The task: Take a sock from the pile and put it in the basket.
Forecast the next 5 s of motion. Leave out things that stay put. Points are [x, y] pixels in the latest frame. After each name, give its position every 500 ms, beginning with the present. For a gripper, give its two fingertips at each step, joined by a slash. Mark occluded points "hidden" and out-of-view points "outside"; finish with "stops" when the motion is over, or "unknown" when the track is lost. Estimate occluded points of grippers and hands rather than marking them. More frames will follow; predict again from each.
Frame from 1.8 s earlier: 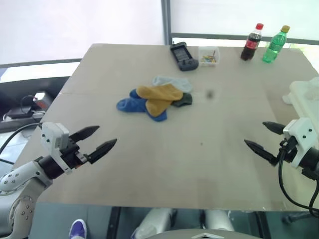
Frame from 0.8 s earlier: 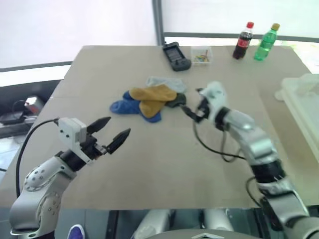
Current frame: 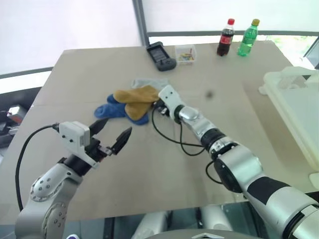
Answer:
mustard yellow sock: [138, 95] [140, 94] [139, 94] [143, 93] [145, 92] [145, 92] [145, 93] [148, 93] stops
mustard yellow sock: [140, 105] [141, 105] [140, 105] [145, 104] [147, 103] [148, 103] stops
blue sock: [128, 109] [130, 109] [128, 109] [132, 108] [134, 107] [134, 107] [133, 107] [136, 106] stops
left gripper: [109, 117]/[132, 127] [112, 107]/[133, 118] [121, 100]/[143, 111] [144, 94]/[159, 104] [149, 95]/[159, 102] [146, 93]/[158, 102] [140, 92]/[155, 101] [118, 96]/[137, 99] [114, 96]/[131, 96] [121, 94]/[132, 94] [127, 96]/[131, 97]
right gripper: [159, 96]/[151, 106] [167, 91]/[154, 104] [192, 98]/[177, 115] [216, 108]/[199, 128] [225, 110]/[206, 130] [223, 109]/[205, 129] [222, 109]/[204, 130] [220, 109]/[204, 132] [219, 108]/[203, 131] stops

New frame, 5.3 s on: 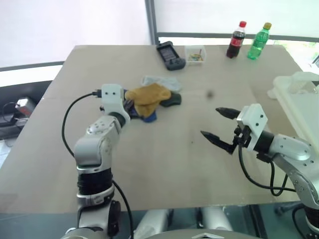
mustard yellow sock: [148, 94] [151, 118] [160, 137] [170, 151] [178, 151] [187, 153] [197, 154] [203, 153] [202, 156] [202, 159] [204, 160]
left gripper: [129, 100]/[133, 101] [146, 136]/[148, 138] [148, 151]/[149, 153] [151, 162]/[152, 165] [163, 160]/[164, 163] [157, 152]/[161, 161] [165, 147]/[170, 158] [180, 143]/[185, 155] [172, 137]/[177, 149] [159, 126]/[169, 140] [136, 113]/[154, 121]
right gripper: [215, 109]/[200, 131] [212, 110]/[198, 132] [209, 114]/[195, 136] [199, 125]/[188, 147] [188, 141]/[182, 156] [200, 152]/[196, 157] [210, 149]/[205, 155] [217, 143]/[211, 152] [217, 151]/[211, 159] [218, 143]/[208, 159] [211, 112]/[197, 133]

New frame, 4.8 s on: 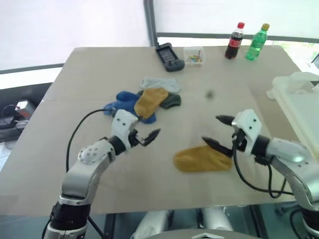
mustard yellow sock: [151, 103] [153, 102] [153, 102] [153, 103] [154, 110] [163, 144] [157, 145] [154, 143] [155, 141] [156, 139] [158, 139]
left gripper: [143, 118]/[160, 129] [124, 106]/[143, 108] [135, 107]/[150, 110] [140, 109]/[148, 110] [146, 117]/[149, 117] [149, 154]/[151, 157] [137, 146]/[142, 153] [133, 144]/[141, 152] [138, 146]/[141, 148] [139, 146]/[141, 148] [142, 147]/[144, 149]
right gripper: [215, 117]/[201, 137] [204, 105]/[190, 126] [204, 107]/[191, 127] [206, 108]/[193, 129] [207, 109]/[193, 131] [206, 112]/[194, 133] [186, 126]/[178, 149] [176, 135]/[169, 150] [175, 139]/[171, 145] [174, 132]/[165, 143] [176, 133]/[171, 137]

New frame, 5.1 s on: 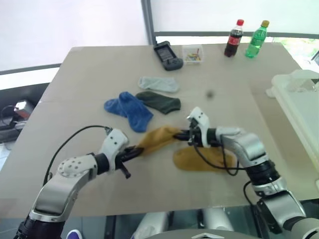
mustard yellow sock: [203, 159] [202, 159] [203, 159] [203, 158] [203, 156] [199, 155] [199, 155] [199, 154] [195, 150] [192, 146] [190, 146]
mustard yellow sock: [159, 139] [191, 141] [198, 150] [204, 156] [203, 154] [198, 153] [198, 153] [199, 153] [195, 149] [192, 145] [190, 145]
left gripper: [142, 147]/[144, 149] [174, 142]/[176, 144] [180, 146]/[183, 157] [179, 147]/[184, 161] [181, 148]/[184, 158] [176, 148]/[178, 153] [176, 141]/[181, 151] [178, 139]/[186, 153] [173, 134]/[181, 147] [167, 130]/[176, 142] [167, 138]/[174, 145]
right gripper: [176, 133]/[172, 136] [210, 141]/[206, 145] [220, 150]/[211, 159] [226, 153]/[216, 163] [222, 152]/[217, 155] [221, 150]/[216, 153] [221, 149]/[217, 153] [221, 149]/[217, 152] [215, 140]/[211, 147] [204, 138]/[202, 141] [200, 142]/[199, 144]

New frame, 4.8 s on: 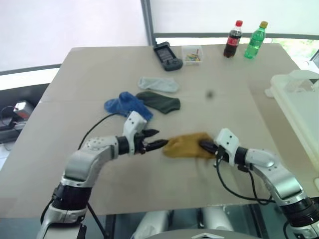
mustard yellow sock: [190, 146] [190, 146] [199, 147] [206, 148] [213, 149] [212, 149] [210, 149] [211, 146] [273, 111] [311, 104] [309, 112]
mustard yellow sock: [190, 145] [190, 145] [198, 146] [206, 147] [213, 148] [212, 148] [210, 148] [211, 145] [273, 110] [311, 103] [309, 111]
left gripper: [159, 131]/[168, 141] [177, 148]/[181, 151] [190, 143]/[192, 145] [203, 144]/[206, 146] [217, 144]/[219, 147] [205, 139]/[209, 149] [186, 134]/[191, 151] [175, 129]/[181, 147] [187, 106]/[196, 124] [197, 95]/[208, 113] [198, 97]/[209, 115]
right gripper: [200, 141]/[199, 144] [200, 143]/[198, 145] [200, 145]/[199, 147] [218, 144]/[214, 149] [236, 144]/[229, 151] [229, 131]/[215, 144] [220, 134]/[205, 143] [215, 139]/[207, 143] [275, 109]/[271, 111] [313, 98]/[309, 102] [315, 102]/[304, 107]

